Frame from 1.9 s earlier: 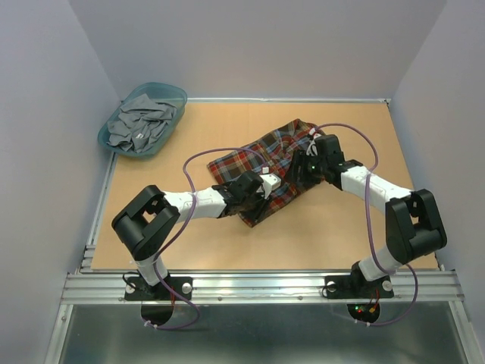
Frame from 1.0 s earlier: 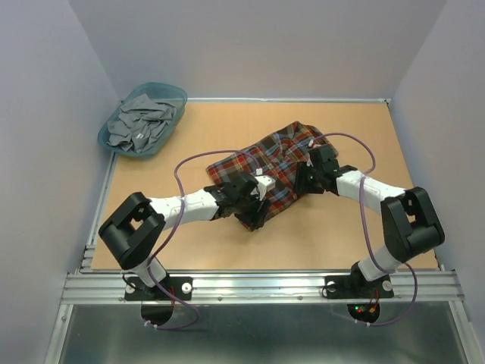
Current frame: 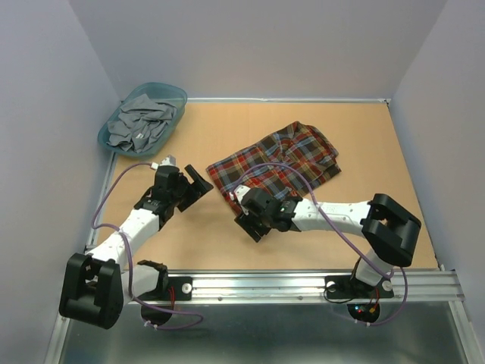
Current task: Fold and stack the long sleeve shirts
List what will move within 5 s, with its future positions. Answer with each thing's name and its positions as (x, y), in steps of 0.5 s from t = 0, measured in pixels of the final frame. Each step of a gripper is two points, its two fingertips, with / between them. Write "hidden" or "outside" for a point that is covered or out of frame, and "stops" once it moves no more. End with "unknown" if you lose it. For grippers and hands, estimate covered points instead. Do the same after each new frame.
red plaid long sleeve shirt: (273, 171) (273, 171) (273, 171) (274, 172) (274, 173) (270, 176) (256, 181) (234, 184) (227, 183) (233, 182) (240, 184)
robot's left gripper: (196, 198)/(211, 186) (194, 204)/(209, 190) (196, 204)/(211, 191) (205, 201)/(219, 188) (222, 199)/(234, 184) (229, 195)/(231, 193) (210, 187)/(212, 186) (187, 175)/(189, 174) (184, 163)/(186, 163) (209, 158)/(211, 158) (232, 166)/(234, 167)
robot's right gripper: (251, 232)/(261, 219) (250, 229)/(259, 217) (250, 227)/(253, 223) (249, 218)/(249, 218) (245, 217)/(245, 217) (244, 215)/(244, 215) (241, 209)/(252, 200) (251, 197)/(258, 194) (254, 191)/(261, 191) (259, 198)/(265, 199) (257, 206)/(260, 207)

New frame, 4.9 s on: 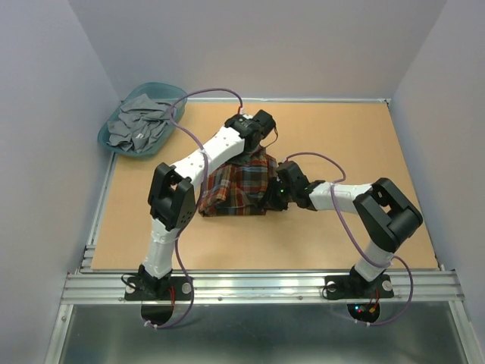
red plaid long sleeve shirt: (239, 184) (243, 179) (246, 177) stops
robot's left gripper: (229, 164)/(231, 165) (245, 173)/(247, 173) (254, 173)/(257, 173) (253, 157)/(272, 157) (208, 145)/(228, 139) (208, 180)/(224, 176) (206, 184)/(218, 180) (208, 188)/(219, 185) (219, 190)/(230, 188) (268, 200)/(278, 201) (257, 171)/(271, 173)
robot's right gripper: (257, 206)/(260, 207) (256, 206)/(259, 207) (255, 206)/(258, 207) (262, 200)/(268, 202) (265, 170)/(275, 173) (261, 171)/(267, 174) (245, 190)/(249, 191) (267, 210)/(271, 212) (272, 175)/(279, 178) (277, 164)/(283, 168) (279, 170)/(284, 173)

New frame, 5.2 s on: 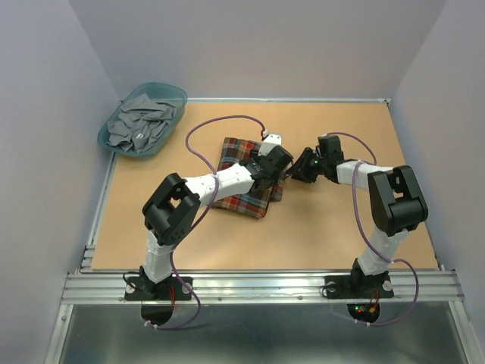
robot's left gripper: (255, 172)/(269, 175) (261, 173)/(275, 176) (265, 169)/(276, 171) (266, 173)/(275, 175) (272, 168)/(272, 168) (272, 165)/(274, 165) (254, 141)/(274, 140) (219, 160)/(227, 158) (227, 185)/(228, 185) (222, 197)/(223, 197) (224, 197)/(225, 197)
robot's right gripper: (285, 172)/(290, 176) (283, 175)/(287, 179) (281, 176)/(285, 180) (280, 176)/(284, 180) (280, 180)/(281, 180) (279, 180)/(280, 181) (283, 168)/(293, 175) (253, 172)/(263, 174) (240, 198)/(244, 199) (253, 202)/(257, 204) (248, 189)/(251, 191)

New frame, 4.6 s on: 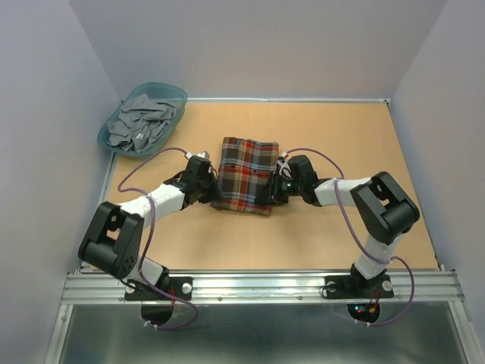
red plaid long sleeve shirt: (247, 175) (248, 174) (249, 174) (250, 173) (251, 172) (251, 172) (251, 172) (251, 173) (253, 176) (266, 175) (265, 175)
robot's left gripper: (219, 197)/(222, 196) (223, 206)/(224, 205) (219, 206)/(221, 205) (234, 164)/(242, 161) (232, 165)/(236, 163) (237, 132)/(242, 129) (227, 140)/(236, 134) (224, 143)/(241, 142) (225, 192)/(238, 188) (242, 209)/(258, 205) (272, 186)/(291, 198)
robot's right gripper: (254, 201)/(257, 202) (249, 192)/(252, 193) (262, 194)/(266, 196) (249, 157)/(254, 160) (262, 162)/(267, 166) (255, 131)/(259, 136) (265, 138)/(272, 144) (249, 185)/(256, 187) (275, 187)/(282, 189) (285, 156)/(296, 160) (313, 144)/(334, 156)

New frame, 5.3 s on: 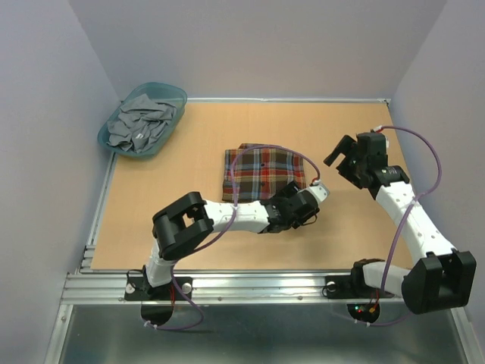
red plaid long sleeve shirt: (264, 174) (264, 174) (259, 172) (257, 171) (256, 171) (255, 172) (260, 177) (278, 157) (355, 127) (352, 142) (327, 151)
robot's left gripper: (284, 196)/(297, 211) (289, 194)/(297, 205) (286, 195)/(286, 195) (285, 192)/(285, 192) (283, 194)/(283, 194) (284, 195)/(284, 195) (241, 167)/(264, 171) (178, 173)/(202, 170) (175, 171)/(200, 167) stops
robot's right gripper: (327, 160)/(347, 175) (328, 171)/(347, 188) (323, 175)/(340, 193) (304, 169)/(315, 188) (284, 169)/(293, 186) (274, 178)/(276, 180) (277, 180)/(278, 181) (296, 148)/(297, 148) (369, 110)/(370, 110) (356, 123)/(357, 123) (300, 161)/(300, 160)

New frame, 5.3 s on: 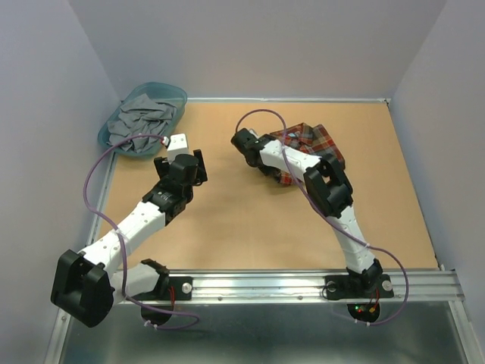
red plaid long sleeve shirt: (303, 154) (290, 158) (290, 162) (289, 165) (287, 166) stops
robot's left gripper: (172, 171)/(197, 167) (178, 170)/(201, 165) (211, 164)/(228, 158) (222, 172)/(236, 166) (232, 173)/(242, 168) (239, 168)/(245, 165) (244, 168)/(244, 168) (244, 168)/(244, 168) (244, 167)/(244, 167) (244, 168)/(244, 168) (240, 168)/(240, 168)
robot's right gripper: (275, 169)/(281, 162) (254, 157)/(267, 153) (270, 184)/(273, 184) (267, 195)/(274, 194) (253, 165)/(266, 162) (253, 167)/(264, 164) (248, 165)/(259, 162) (255, 167)/(255, 167) (253, 160)/(253, 160) (245, 168)/(245, 168) (240, 174)/(250, 169)

